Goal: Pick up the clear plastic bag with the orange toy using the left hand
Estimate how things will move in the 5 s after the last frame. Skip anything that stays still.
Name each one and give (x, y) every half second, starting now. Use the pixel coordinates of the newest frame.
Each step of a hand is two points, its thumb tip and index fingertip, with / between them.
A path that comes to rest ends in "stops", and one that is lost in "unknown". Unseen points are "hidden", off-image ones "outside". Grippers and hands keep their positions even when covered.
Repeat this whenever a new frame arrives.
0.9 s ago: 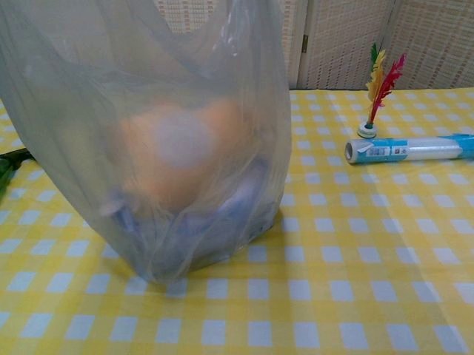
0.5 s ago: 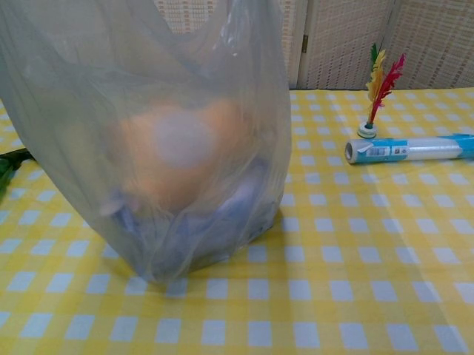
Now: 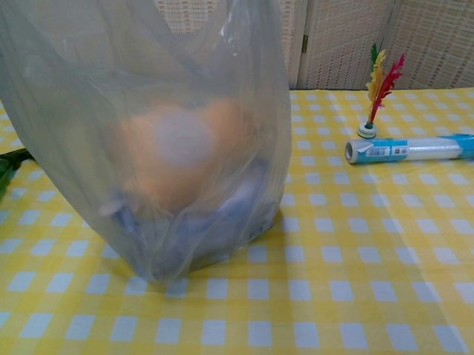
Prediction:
clear plastic bag: (161, 124) (161, 124) (158, 124) (157, 124) (157, 124) (157, 124) (158, 125) (161, 125) (168, 128) (179, 132) (189, 135)
left five-fingered robot hand: outside outside (1, 118)/(41, 0) (9, 125)/(51, 0) (19, 125)/(66, 3) (14, 120)/(61, 1) (31, 135)/(81, 3) (56, 147)/(107, 18) (96, 145)/(153, 29) (150, 139)/(215, 31) (212, 129)/(284, 21)

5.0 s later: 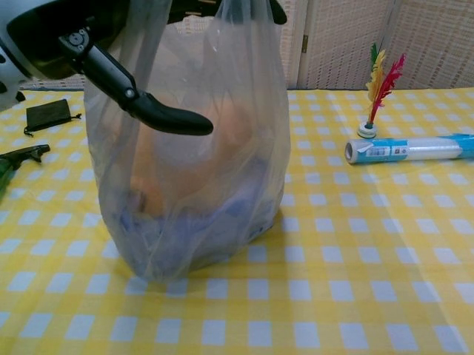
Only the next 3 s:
clear plastic bag: (189, 135) (194, 135) (201, 135) (212, 138) (210, 137) (202, 133) (182, 123)
orange plush toy: (178, 152) (178, 152) (181, 153) (185, 156) (189, 158) (191, 160) (183, 149)
blue and white tissue pack: (196, 217) (196, 217) (197, 217) (200, 218) (202, 220) (203, 224) (199, 219)
left five-fingered robot hand: (212, 129)/(284, 21) (247, 137)/(316, 29) (287, 139)/(361, 21) (331, 150)/(409, 48) (354, 43)/(415, 30) outside outside

